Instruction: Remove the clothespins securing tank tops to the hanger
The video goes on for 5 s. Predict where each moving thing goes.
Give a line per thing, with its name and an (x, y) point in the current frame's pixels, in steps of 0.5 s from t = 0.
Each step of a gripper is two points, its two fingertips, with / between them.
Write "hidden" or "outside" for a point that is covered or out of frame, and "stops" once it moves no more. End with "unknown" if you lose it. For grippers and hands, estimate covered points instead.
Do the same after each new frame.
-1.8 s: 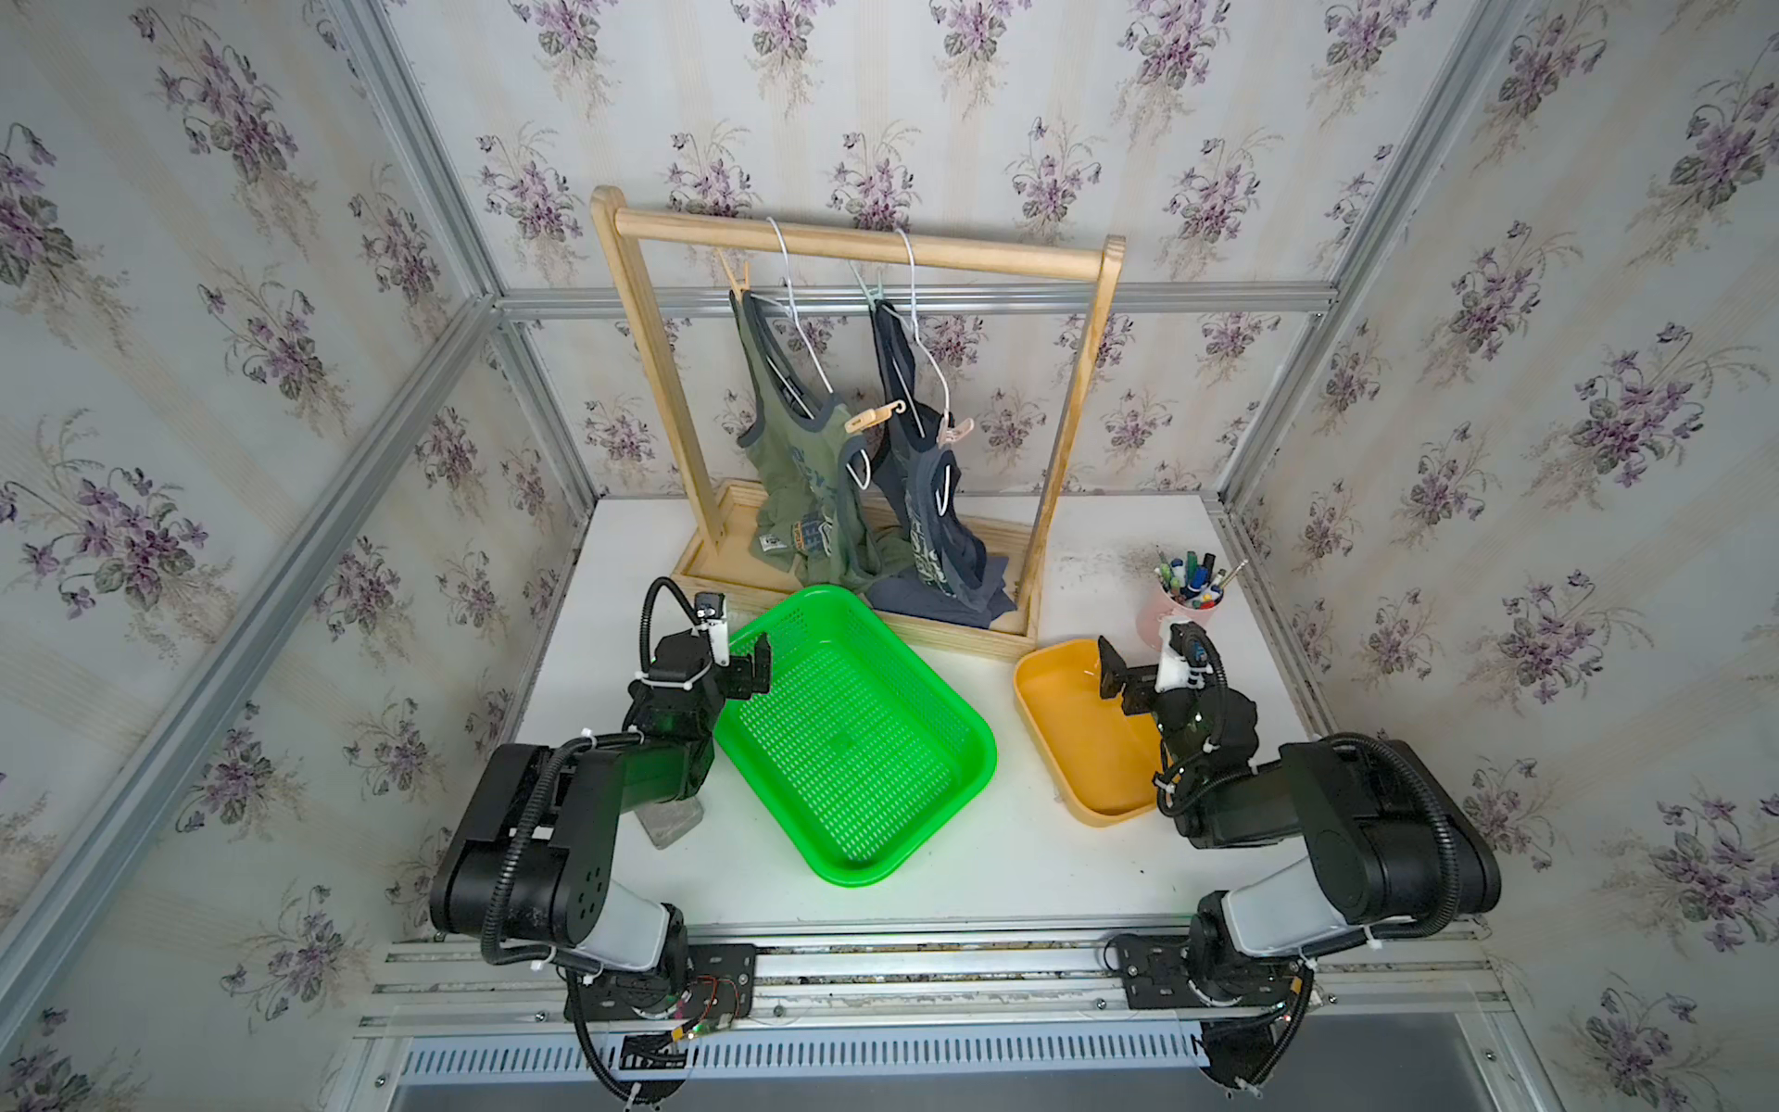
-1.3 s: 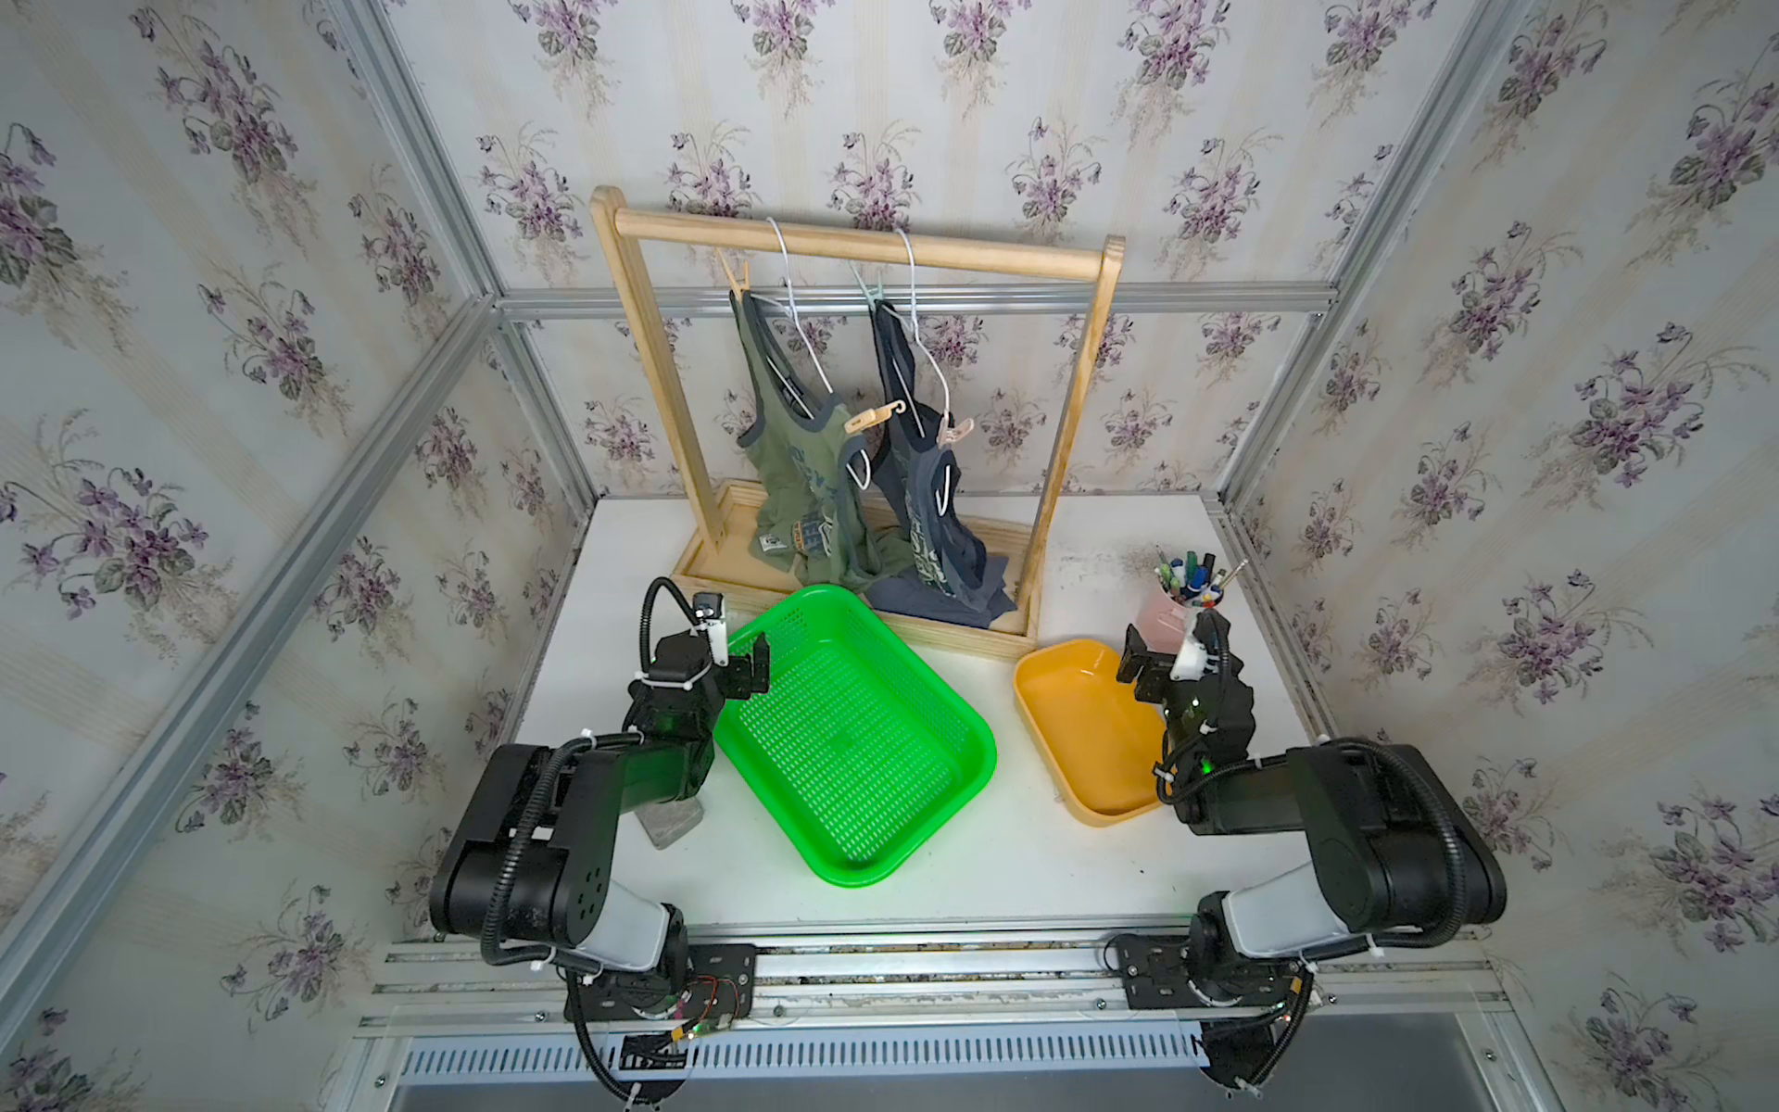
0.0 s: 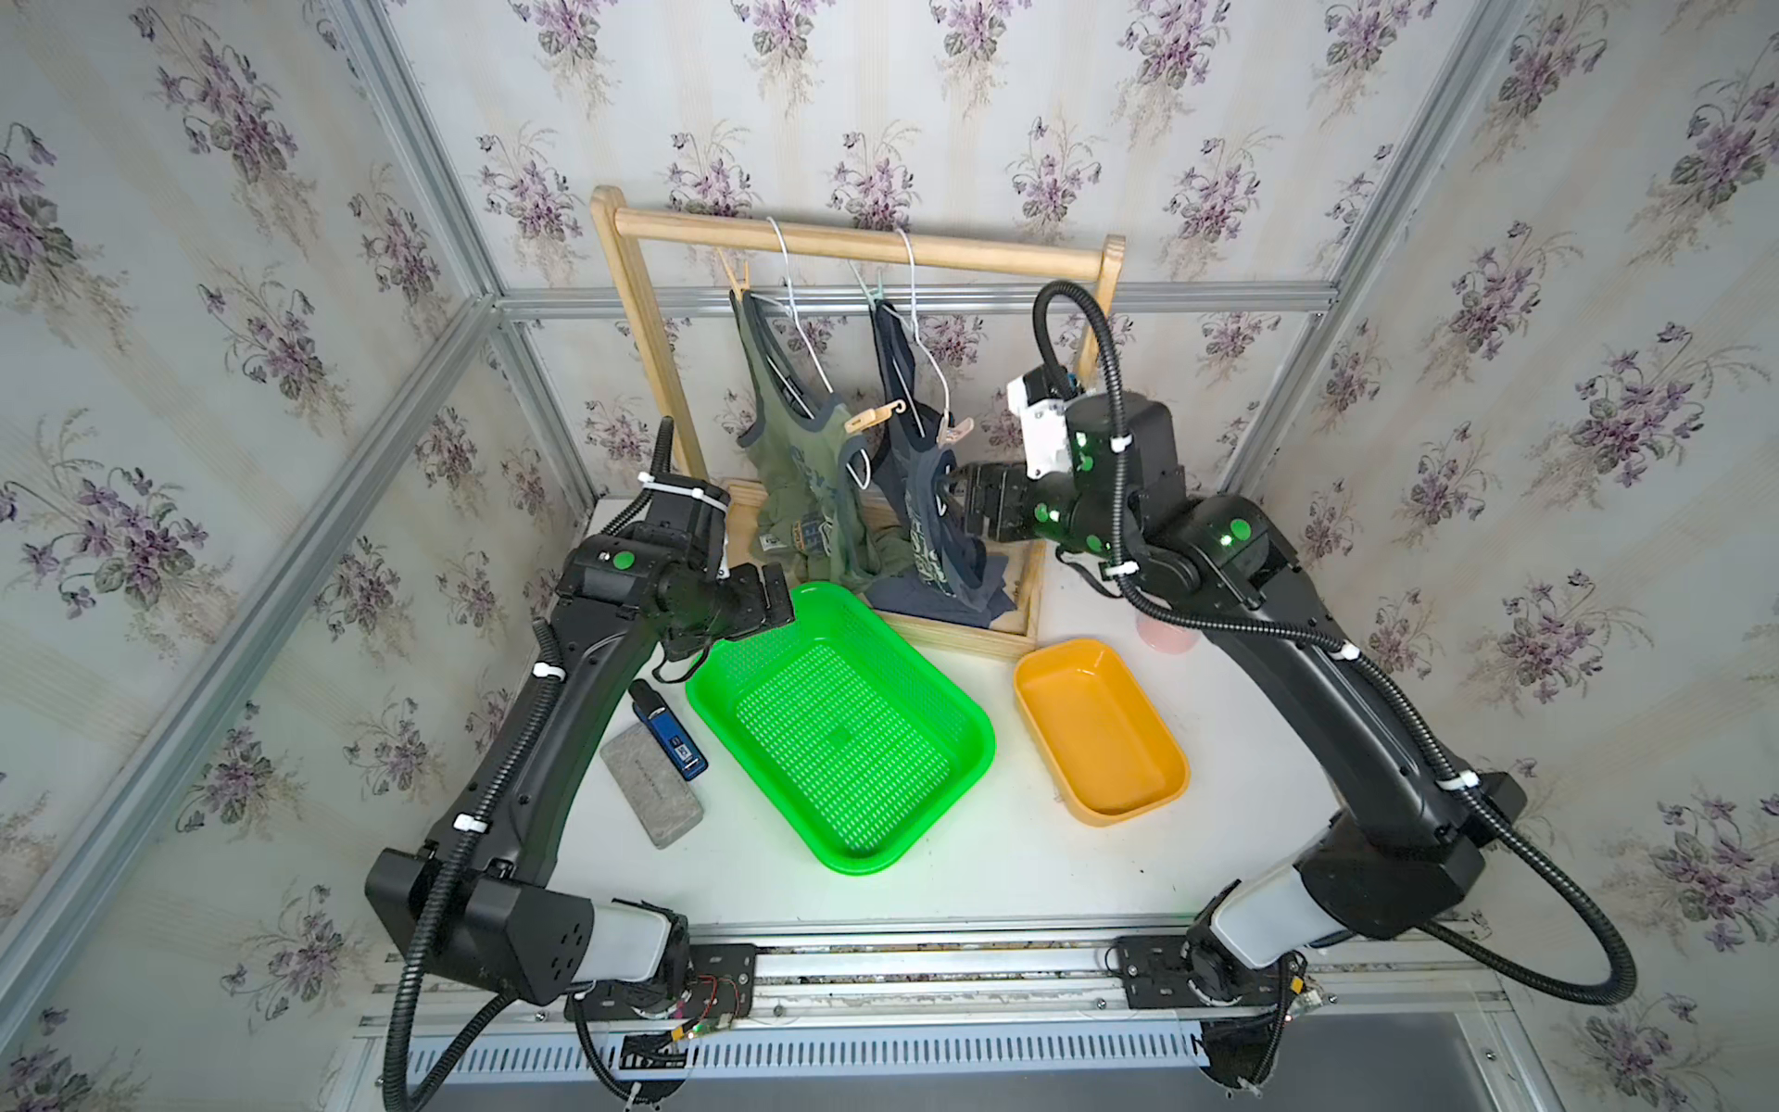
navy blue tank top: (931, 506) (931, 506) (931, 506) (931, 506) (931, 506) (931, 506) (931, 506) (931, 506) (938, 494) (946, 483) (961, 551)
white wire hanger: (915, 375) (915, 375) (915, 375) (916, 375) (915, 375) (915, 375) (915, 375) (915, 375) (931, 355) (952, 354) (971, 463)
pale pink clothespin: (956, 431) hidden hidden hidden hidden hidden (978, 676) (980, 672) (981, 670) (981, 670) hidden
light teal clothespin: (870, 289) (870, 289) (869, 289) (865, 290) (866, 292) (867, 292) (867, 292) (867, 292) (879, 282) (872, 279) (875, 383)
robot's left gripper: (719, 631)/(789, 606) (749, 624)/(816, 598) (770, 628)/(833, 597) (776, 622)/(838, 588) (773, 631)/(835, 596) (769, 630)/(832, 596) (769, 632)/(832, 598) (772, 632)/(834, 600) (770, 626)/(833, 595) (766, 584)/(831, 555) (771, 558)/(834, 524)
robot's right gripper: (942, 484)/(1004, 479) (901, 433)/(962, 439) (921, 444)/(965, 448) (934, 434)/(950, 436) (938, 424)/(952, 425) (940, 423)/(954, 424) (926, 413)/(981, 419) (922, 435)/(975, 437) (935, 427)/(938, 427) (978, 394)/(981, 393) (1046, 540)/(1049, 540)

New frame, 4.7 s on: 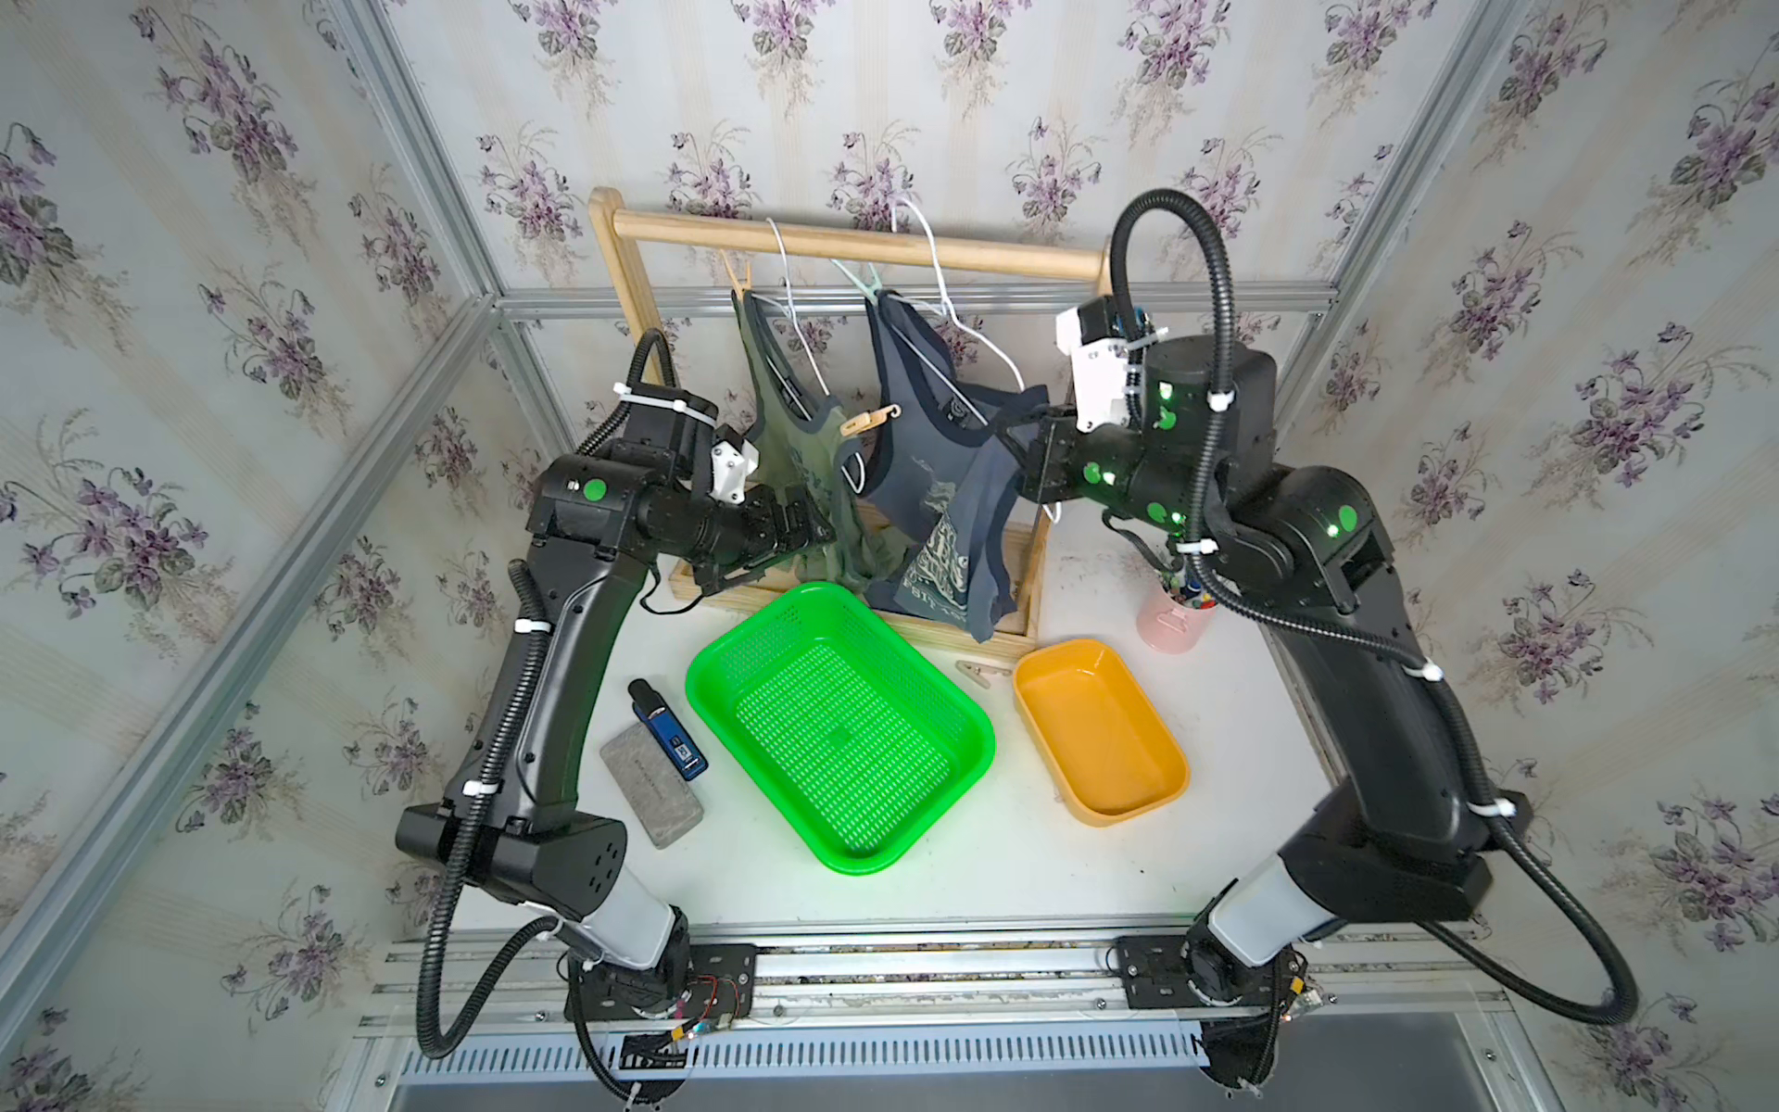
navy blue tank top: (948, 481) (970, 598) (967, 645) (942, 645) (939, 645) (942, 648) (956, 659) (960, 656) (966, 617) (964, 598) (974, 598)
white wire hanger: (959, 361) (978, 531) (948, 617) (903, 656) (898, 651) (906, 651) (962, 664) (973, 661) (991, 577) (987, 541) (1017, 552)
light teal clothespin: (862, 281) (884, 450) (862, 548) (806, 600) (798, 595) (795, 600) (795, 589) (804, 596) (898, 684) (1012, 734) hidden
robot's left gripper: (767, 565)/(832, 534) (776, 563)/(839, 526) (789, 604)/(850, 561) (799, 607)/(852, 558) (789, 606)/(812, 581) (797, 600)/(807, 589) (794, 583)/(805, 571) (795, 581)/(807, 570) (900, 675)/(915, 671) (1043, 732)/(1059, 734) (1089, 728)/(1106, 730)
robot's right gripper: (1002, 426)/(1005, 426) (1037, 600)/(1039, 599) (1015, 684)/(1017, 683) (972, 729)/(975, 728) (967, 726)/(969, 724) (978, 730)/(980, 729) (1023, 743)/(1025, 742) (1033, 747)/(1035, 746) (1017, 622)/(1019, 622) (1020, 576)/(1022, 577) (1033, 582)/(1035, 582)

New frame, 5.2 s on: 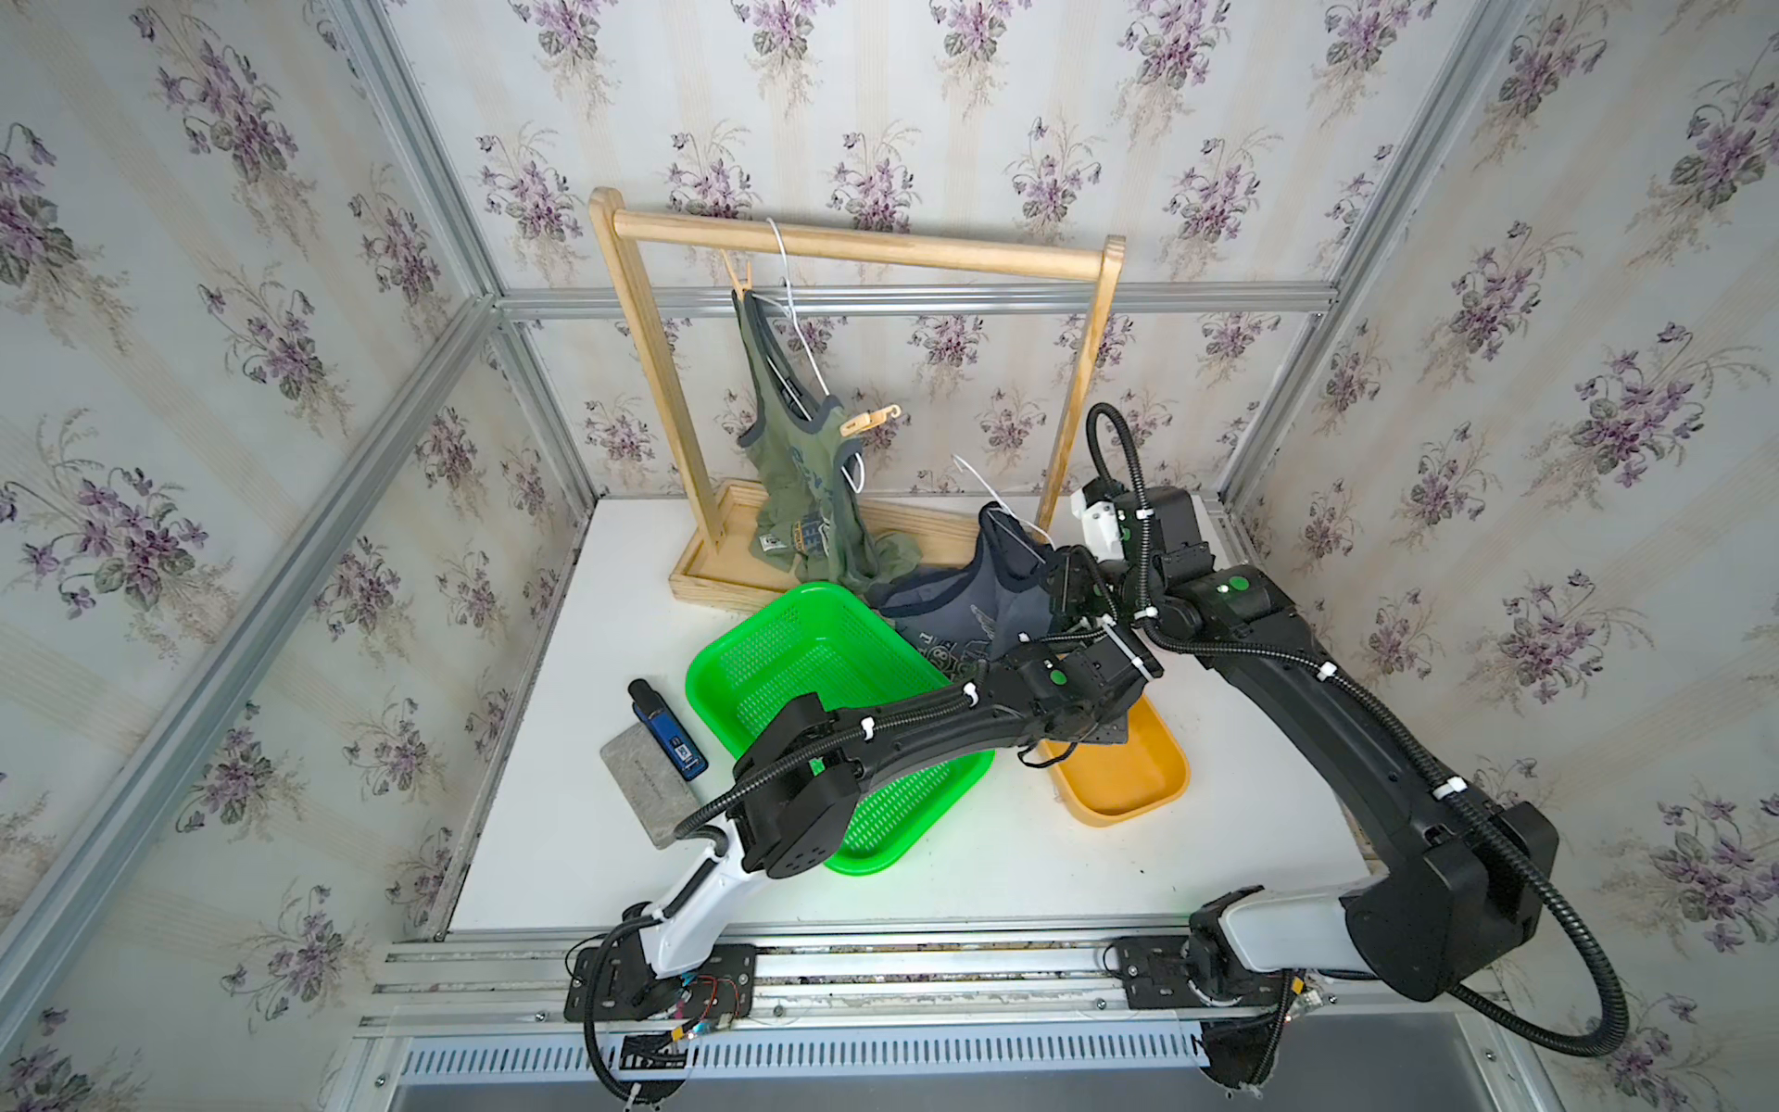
navy blue tank top: (978, 598) (975, 601) (968, 594) (941, 573) (941, 582) (978, 621) (997, 647) (1000, 655) (998, 659) (994, 665) (983, 664)
white wire hanger: (1028, 556) (1024, 559) (1007, 547) (967, 514) (969, 533) (1004, 582) (1019, 611) (1023, 630) (1019, 641) (1011, 662) (991, 686)
robot's left gripper: (1095, 719)/(1111, 720) (1083, 722)/(1133, 724) (1063, 752)/(1118, 762) (1043, 770)/(1109, 790) (1031, 741)/(1099, 765) (984, 705)/(1049, 717) (875, 628)/(945, 610) (874, 588)/(933, 552) (890, 583)/(928, 555) (900, 593)/(907, 587) (871, 607)/(877, 602)
robot's right gripper: (1036, 582)/(1038, 582) (1040, 593)/(1042, 593) (1016, 584)/(1018, 584) (1010, 573)/(1012, 573) (1016, 592)/(1017, 592) (1038, 625)/(1040, 625) (1059, 660)/(1061, 660) (1065, 681)/(1066, 681) (1071, 689)/(1072, 688) (1075, 712)/(1076, 711) (1063, 726)/(1064, 726)

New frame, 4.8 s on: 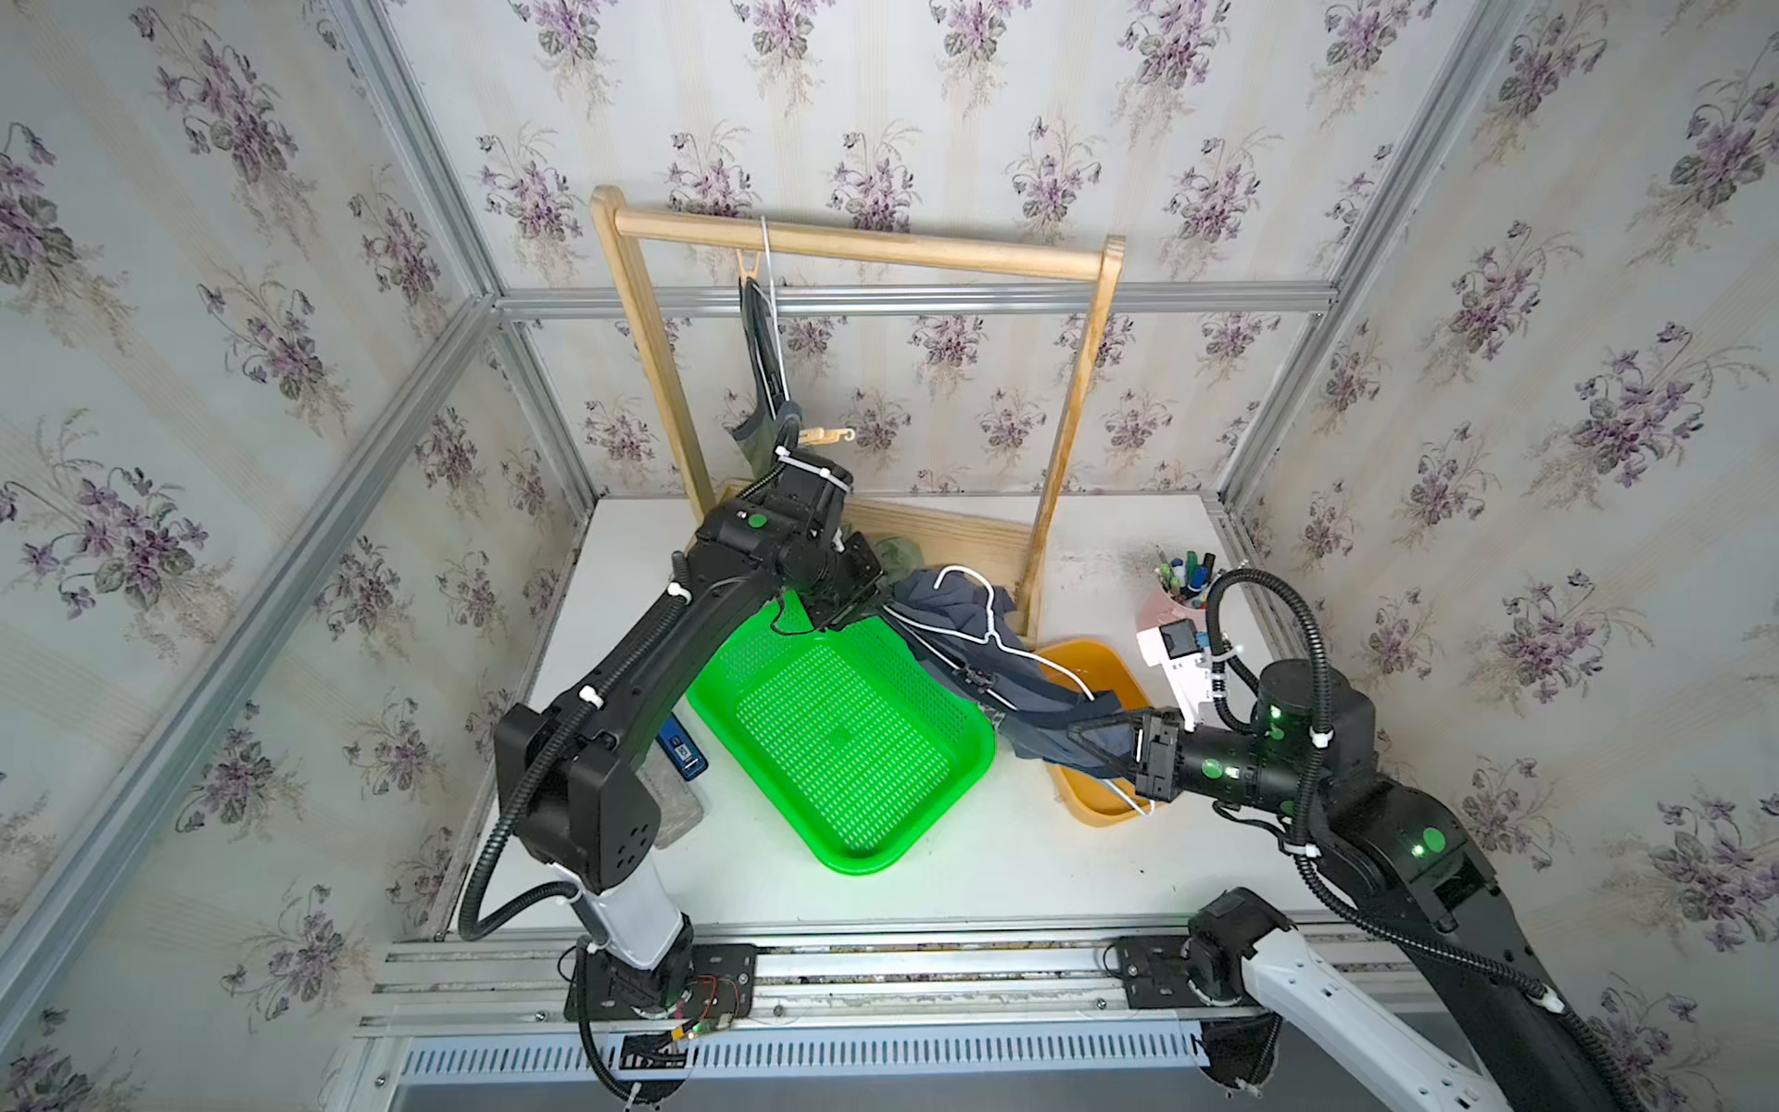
navy blue tank top: (992, 670) (970, 656) (942, 681) (928, 692) (929, 692) (931, 692) (933, 692) (930, 698) (927, 695) (929, 688) (924, 710)
white wire hanger: (1006, 684) (967, 689) (905, 714) (876, 726) (878, 725) (885, 723) (885, 719) (890, 729) (907, 730) (907, 711) (891, 653)
robot's left gripper: (887, 604)/(893, 599) (841, 614)/(845, 610) (802, 617)/(804, 615) (801, 621)/(802, 619) (803, 625)/(805, 624) (806, 626)/(807, 624) (808, 624)/(809, 622) (803, 620)/(810, 613) (793, 616)/(800, 607) (780, 630)/(797, 609) (768, 676)/(821, 623)
robot's right gripper: (1071, 727)/(1072, 727) (1043, 718)/(1053, 716) (1038, 676)/(1061, 672) (926, 748)/(952, 729) (869, 753)/(895, 733) (954, 711)/(985, 695) (912, 775)/(944, 750) (891, 739)/(894, 736) (924, 737)/(925, 735) (928, 724)/(930, 723) (887, 638)/(888, 637)

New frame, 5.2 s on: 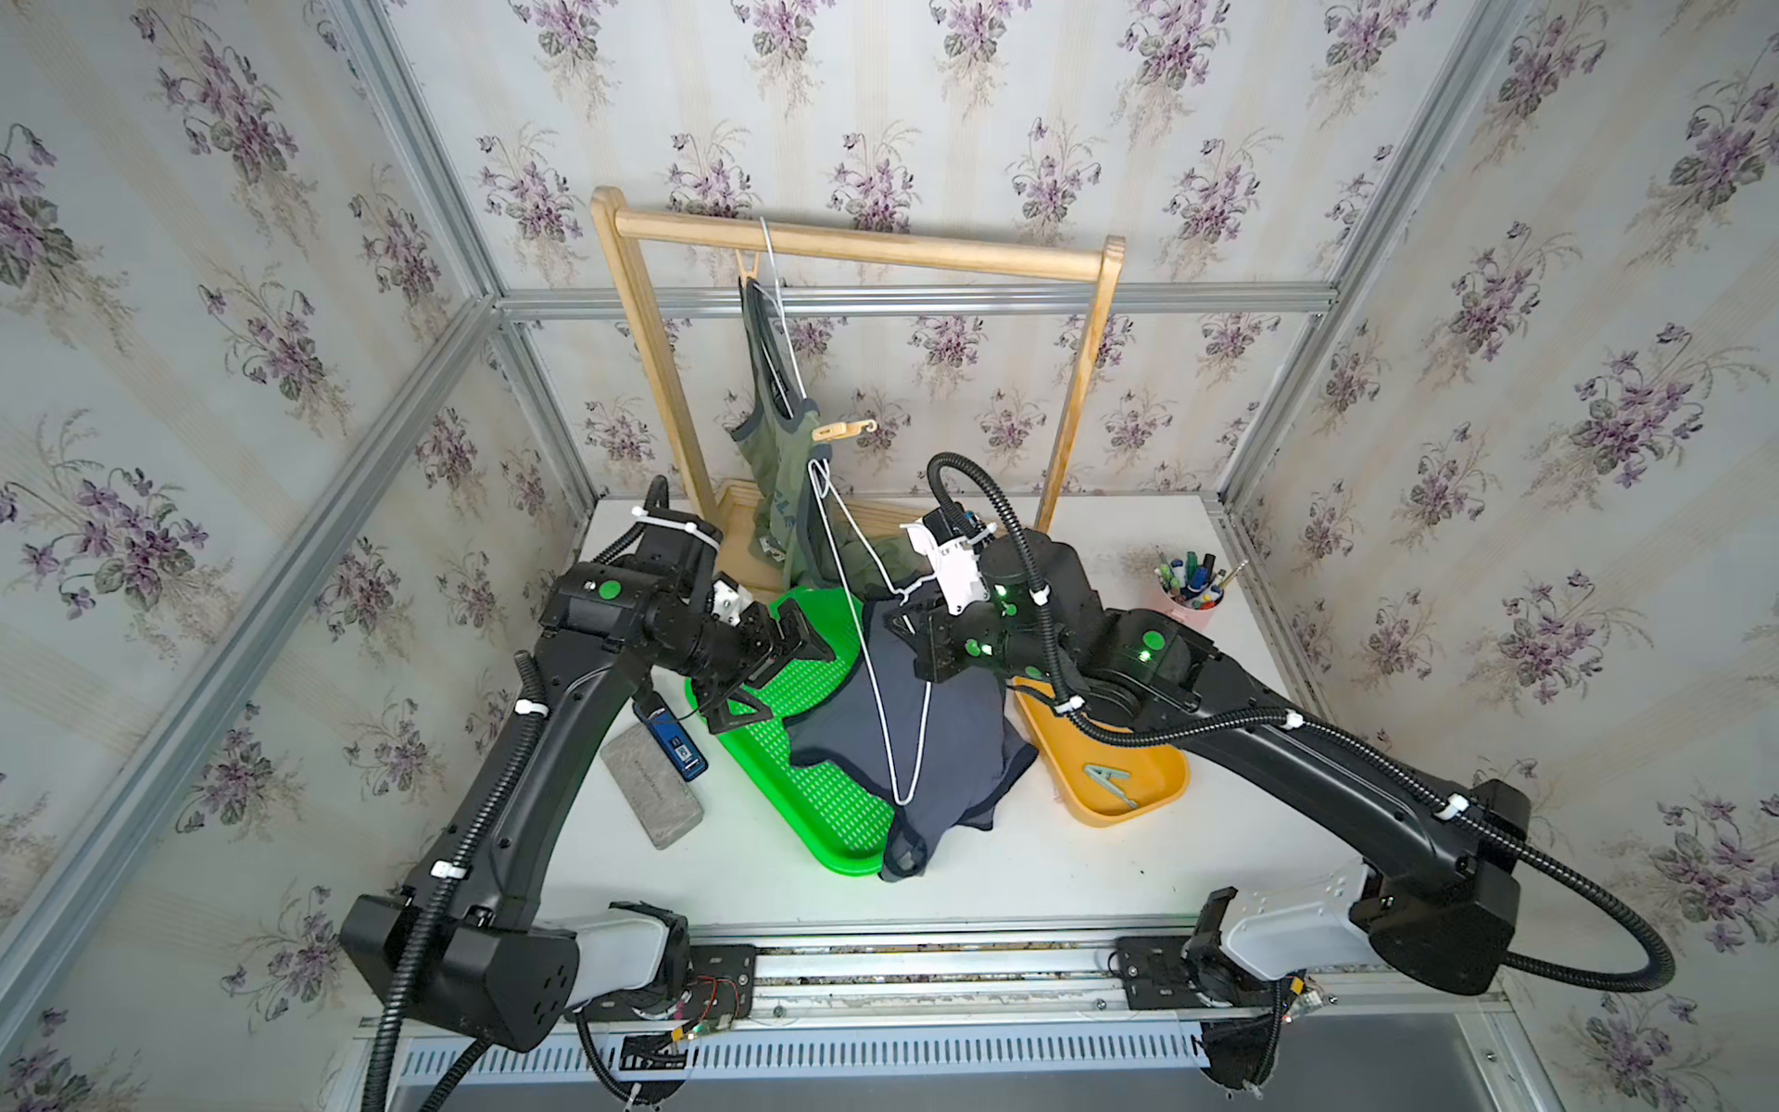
navy blue tank top: (920, 723) (923, 727) (923, 726) (928, 728) (942, 726) (969, 699) (947, 656) (893, 650) (857, 675) (874, 718) (873, 734)
white wire hanger: (884, 625) (966, 642) (1050, 668) (1057, 685) (1058, 687) (1054, 674) (1046, 647) (1034, 632) (1026, 616) (1004, 538) (977, 514)
robot's left gripper: (776, 705)/(832, 654) (807, 714)/(879, 690) (885, 723)/(956, 719) (928, 728)/(964, 726) (947, 722)/(947, 722) (971, 637)/(972, 637) (967, 555)/(968, 555) (876, 508)/(877, 508) (879, 539)/(882, 538) (807, 681)/(871, 653) (895, 615)/(962, 607)
robot's right gripper: (886, 619)/(888, 618) (961, 612)/(963, 611) (1063, 650)/(1066, 650) (1071, 668)/(1073, 668) (1068, 674)/(1070, 674) (1066, 658)/(1068, 658) (1068, 630)/(1070, 630) (1042, 610)/(1044, 610) (1041, 616)/(1043, 616) (1014, 517)/(1016, 517) (969, 486)/(971, 486)

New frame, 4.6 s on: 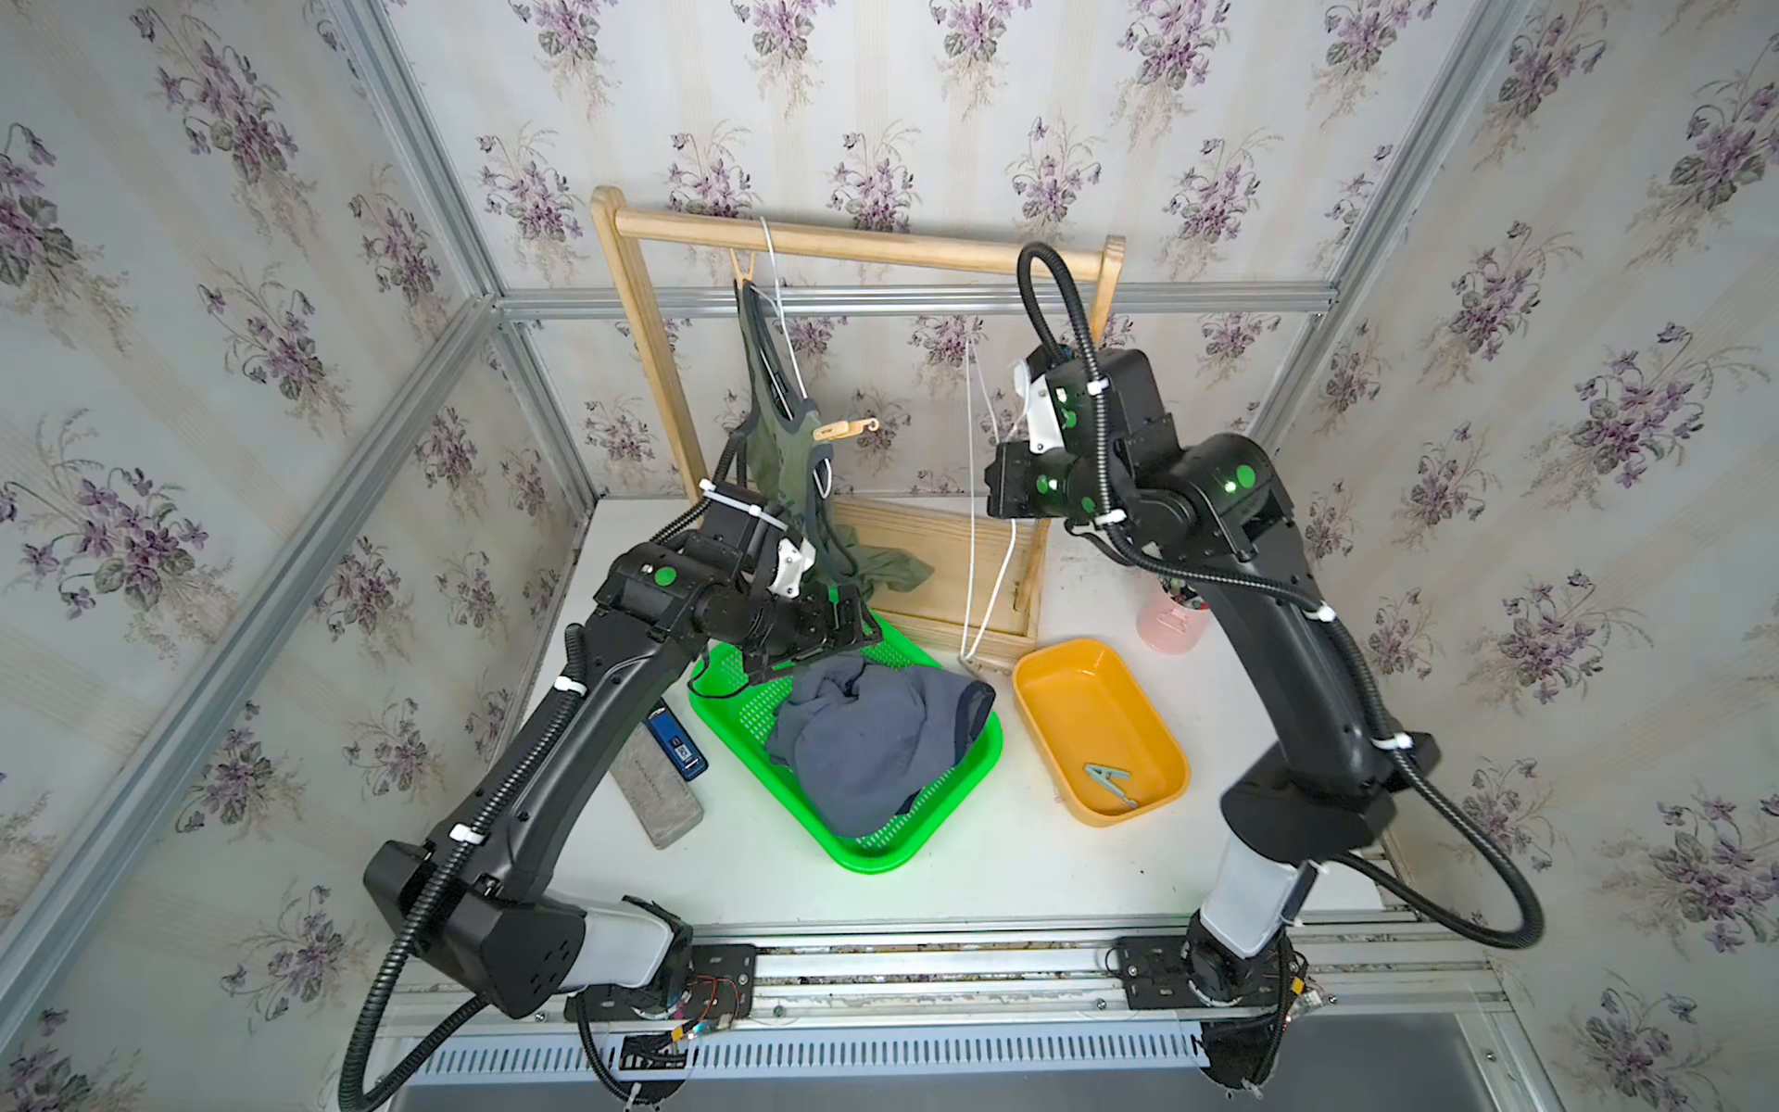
white wire hanger: (990, 503) (972, 518) (960, 530) (964, 534) (959, 534) (960, 536) (963, 533) (971, 514) (982, 438) (993, 370) (1008, 376)
robot's left gripper: (816, 660)/(881, 635) (926, 617)/(989, 614) (986, 611)/(996, 610) (997, 606)/(997, 606) (993, 590)/(993, 590) (986, 597)/(987, 597) (993, 597)/(994, 597) (950, 588)/(1005, 580) (867, 580)/(924, 571) (801, 607)/(855, 590) (801, 608)/(855, 591)
robot's right gripper: (994, 474)/(996, 474) (967, 488)/(969, 488) (961, 499)/(964, 499) (962, 498)/(964, 499) (945, 494)/(964, 497) (958, 552)/(973, 555) (961, 552)/(963, 553) (974, 547)/(976, 548) (986, 442)/(988, 443) (986, 378)/(988, 379) (1002, 396)/(1004, 397)

